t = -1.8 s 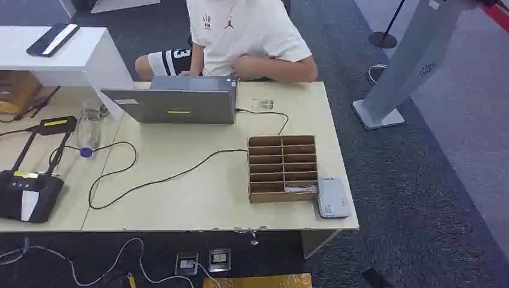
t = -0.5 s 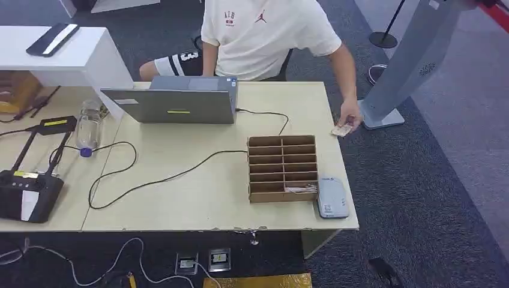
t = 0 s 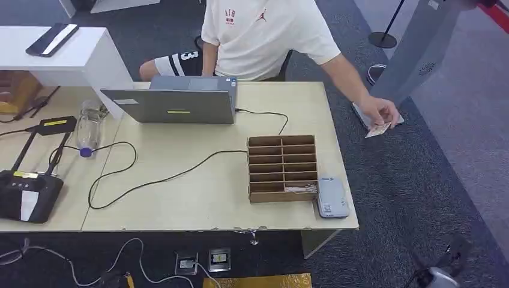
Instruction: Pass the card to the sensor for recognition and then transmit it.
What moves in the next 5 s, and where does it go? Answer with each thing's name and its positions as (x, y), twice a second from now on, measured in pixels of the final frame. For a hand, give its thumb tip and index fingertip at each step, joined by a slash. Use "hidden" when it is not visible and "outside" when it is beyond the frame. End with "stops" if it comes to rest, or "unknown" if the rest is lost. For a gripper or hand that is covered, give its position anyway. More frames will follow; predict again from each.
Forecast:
pale printed ID card: (379, 130) (371, 102) (365, 92) (369, 52) (349, 61) (332, 86) (342, 78) (346, 89) (350, 115) (353, 136) (357, 158)
human hand on the left: (380, 124)/(392, 126) (372, 94)/(379, 100) (363, 81)/(370, 84) (361, 43)/(370, 42) (337, 51)/(341, 48) (319, 77)/(325, 77) (321, 80)/(328, 79) (288, 101)/(282, 107) (286, 131)/(286, 138) (290, 132)/(295, 138) (294, 133)/(303, 137)
right robot hand: (446, 251)/(458, 238) (494, 148)/(499, 134) outside (469, 32)/(480, 4) (390, 66)/(403, 12) (341, 91)/(354, 29) (338, 85)/(335, 70) (337, 95)/(334, 85) (338, 119)/(337, 112) (344, 141)/(344, 131) (349, 163)/(351, 150)

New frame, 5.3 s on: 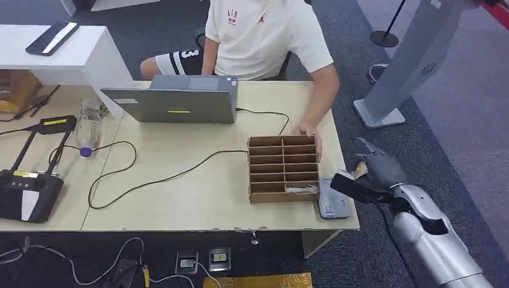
pale printed ID card: (359, 171) (348, 185) (342, 191) (346, 180) (357, 144) (369, 98) (352, 99) (306, 95) (261, 101) stops
human hand on the left: (296, 134)/(309, 137) (299, 131)/(306, 137) (300, 130)/(305, 137) (296, 129)/(311, 133) (312, 116)/(330, 117) (341, 97)/(357, 95) (343, 95)/(350, 98) (305, 92)/(300, 100) (269, 98)/(270, 104) (266, 102)/(268, 107) (265, 102)/(267, 107)
right robot hand: (352, 176)/(355, 162) (342, 192)/(340, 183) (337, 197)/(335, 190) (340, 186)/(338, 178) (349, 150)/(349, 141) (360, 104)/(361, 95) (344, 104)/(344, 95) (328, 107)/(338, 77) (314, 124)/(333, 77) (306, 158)/(318, 106) (300, 185)/(306, 133)

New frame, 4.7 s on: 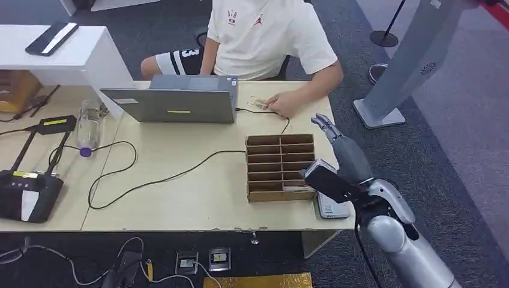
brown patterned card: (299, 189) (299, 189) (299, 189) (299, 189) (299, 189) (299, 189) (299, 189) (301, 192) (296, 187) (329, 115) (348, 67)
human hand on the left: (265, 102)/(267, 107) (265, 102)/(267, 107) (265, 102)/(267, 107) (265, 102)/(267, 107) (265, 102)/(267, 107) (265, 102)/(267, 107) (265, 102)/(267, 107) (265, 102)/(267, 107) (265, 102)/(267, 107) (294, 90)/(294, 97) (326, 68)/(333, 70)
right robot hand: (302, 172)/(311, 119) (298, 193)/(303, 142) (298, 213)/(304, 165) (299, 211)/(302, 164) (299, 209)/(301, 163) (300, 207)/(301, 164) (305, 197)/(301, 181) (306, 193)/(305, 181) (299, 185)/(298, 174) (333, 117)/(331, 105) (352, 71)/(347, 61)

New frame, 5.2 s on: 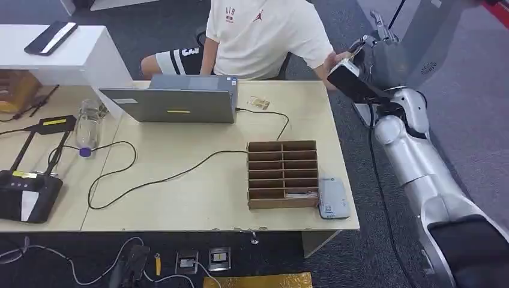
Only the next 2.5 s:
brown patterned card: (352, 55) (325, 74) (307, 103) (303, 139) (300, 175) (297, 197)
human hand on the left: (340, 56)/(352, 55) (327, 72)/(328, 80) (310, 96)/(306, 108) (309, 134)/(308, 145) (308, 172)/(309, 181) (308, 195)/(310, 203)
right robot hand: (355, 58)/(350, 49) (328, 77)/(324, 67) (331, 76)/(344, 32) outside outside outside

